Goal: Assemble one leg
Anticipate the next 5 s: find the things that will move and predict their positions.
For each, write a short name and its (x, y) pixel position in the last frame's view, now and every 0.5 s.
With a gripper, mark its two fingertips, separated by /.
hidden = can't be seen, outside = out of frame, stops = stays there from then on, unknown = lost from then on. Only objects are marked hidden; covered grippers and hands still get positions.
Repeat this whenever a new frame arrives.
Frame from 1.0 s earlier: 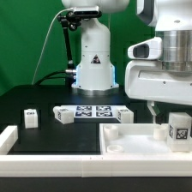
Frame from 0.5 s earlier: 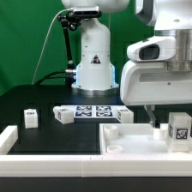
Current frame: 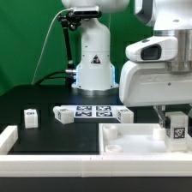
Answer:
gripper: (166, 128)/(187, 126) (167, 128)/(184, 128) (170, 127)/(184, 130) (172, 126)/(181, 131) (168, 124)/(187, 134) (163, 124)/outside (160, 127)/outside (159, 129)/outside (167, 129)/(183, 128) (166, 128)/(183, 130) (169, 127)/(181, 131)

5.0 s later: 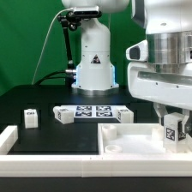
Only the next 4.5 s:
white table leg with tags: (175, 133) (177, 133) (177, 133) (177, 133) (177, 133) (177, 133) (173, 133) (172, 132) (161, 132) (164, 131)
white square tabletop: (146, 142) (146, 142) (146, 142) (146, 142) (146, 142) (146, 142) (144, 141) (143, 140) (132, 138) (135, 140)
gripper: (169, 127)/(181, 131) (171, 126)/(181, 131) (163, 125)/(190, 134) (159, 127)/outside (157, 130)/outside (159, 131)/(187, 128) (165, 130)/(181, 129) (163, 128)/(179, 130) (154, 127)/(169, 130) (145, 125)/(177, 133)

